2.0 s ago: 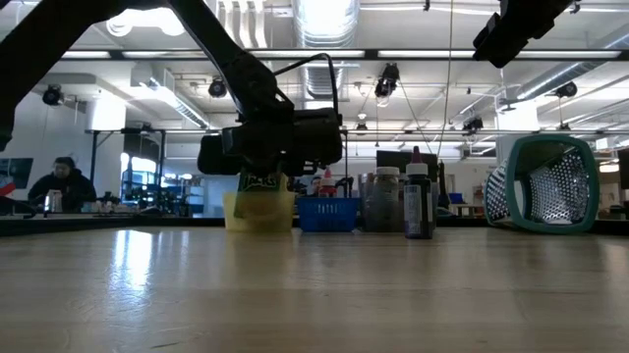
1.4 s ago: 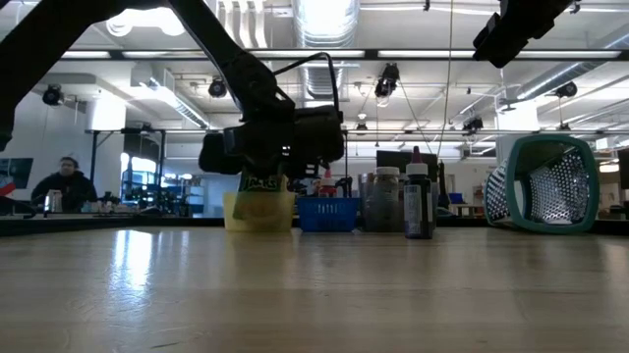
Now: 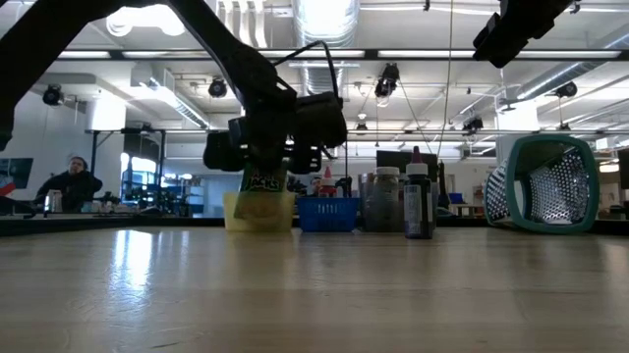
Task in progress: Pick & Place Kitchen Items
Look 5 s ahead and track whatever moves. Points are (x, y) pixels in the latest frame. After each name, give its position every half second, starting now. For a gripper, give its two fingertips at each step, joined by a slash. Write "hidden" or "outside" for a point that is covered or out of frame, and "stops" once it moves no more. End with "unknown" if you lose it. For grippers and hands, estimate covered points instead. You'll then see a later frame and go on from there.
robot's left gripper: (246, 162)/(288, 165) (247, 140)/(289, 142) (246, 104)/(286, 101) (268, 110)/(306, 98) (287, 94)/(322, 79) (304, 92)/(333, 80) (302, 79)/(323, 69) (280, 82)/(293, 75) (265, 77)/(271, 68) (258, 85)/(263, 78) (253, 87)/(255, 77)
robot's right gripper: (476, 58)/(476, 58) (476, 58)/(476, 58) (476, 58)/(476, 58) (476, 58)/(476, 58) (476, 58)/(476, 58) (476, 58)/(476, 58) (466, 46)/(466, 46) (439, 10)/(439, 10) (436, 56)/(435, 61) (432, 73)/(430, 88) (434, 87)/(434, 97)

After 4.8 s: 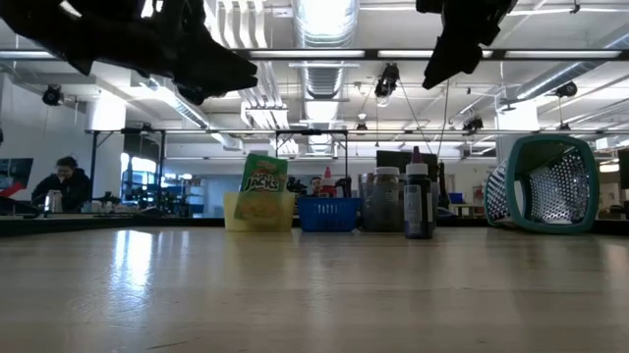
dark squeeze bottle with pointed cap: (418, 196) (418, 196) (418, 196) (418, 196) (418, 196) (418, 196) (418, 196) (418, 196) (415, 194) (413, 193) (400, 177)
robot's right gripper: (427, 78)/(425, 88) (435, 111)/(436, 119) (428, 139)/(429, 144) (425, 153)/(428, 157) (420, 161)/(428, 168) (409, 183)/(417, 187) (411, 173)/(417, 176) (412, 176)/(416, 178) (409, 173)/(412, 175) (409, 172)/(412, 175) (404, 167)/(408, 170)

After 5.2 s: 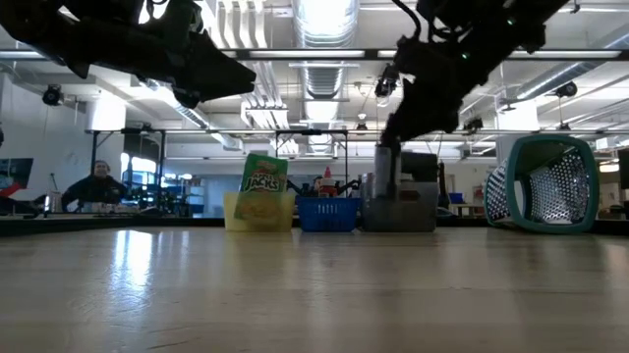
dark squeeze bottle with pointed cap: (388, 164) (358, 143) (339, 160) (344, 172) (347, 181) (348, 185) (349, 188) (344, 194) (340, 199) stops
spice jar with white lid: (386, 199) (386, 199) (386, 199) (386, 199) (386, 199) (386, 199) (386, 199) (398, 199) (420, 199) stops
robot's right gripper: (387, 144)/(391, 148) (356, 123)/(361, 126) (334, 139)/(339, 142) (338, 154)/(344, 156) (342, 163)/(348, 165) (344, 168)/(349, 169) (344, 171)/(350, 172) (339, 184)/(345, 185) (335, 186)/(341, 187) (335, 183)/(343, 185) (338, 144)/(344, 147)

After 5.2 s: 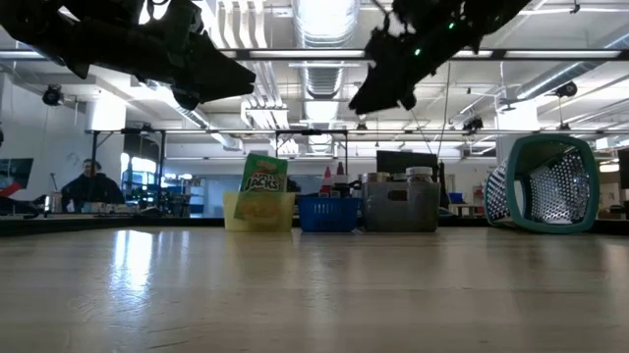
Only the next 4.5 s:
robot's left gripper: (253, 89)/(255, 78) (251, 55)/(249, 39) (210, 37)/(210, 36) (183, 48)/(183, 48) (167, 74)/(167, 74) (159, 112)/(158, 111) (153, 135)/(152, 134) stops
robot's right gripper: (347, 113)/(353, 118) (376, 44)/(377, 53) (417, 39)/(417, 40) (459, 48)/(459, 48) (491, 50)/(491, 50) (486, 73)/(486, 73) (485, 95)/(485, 95) (485, 102)/(485, 102) stops

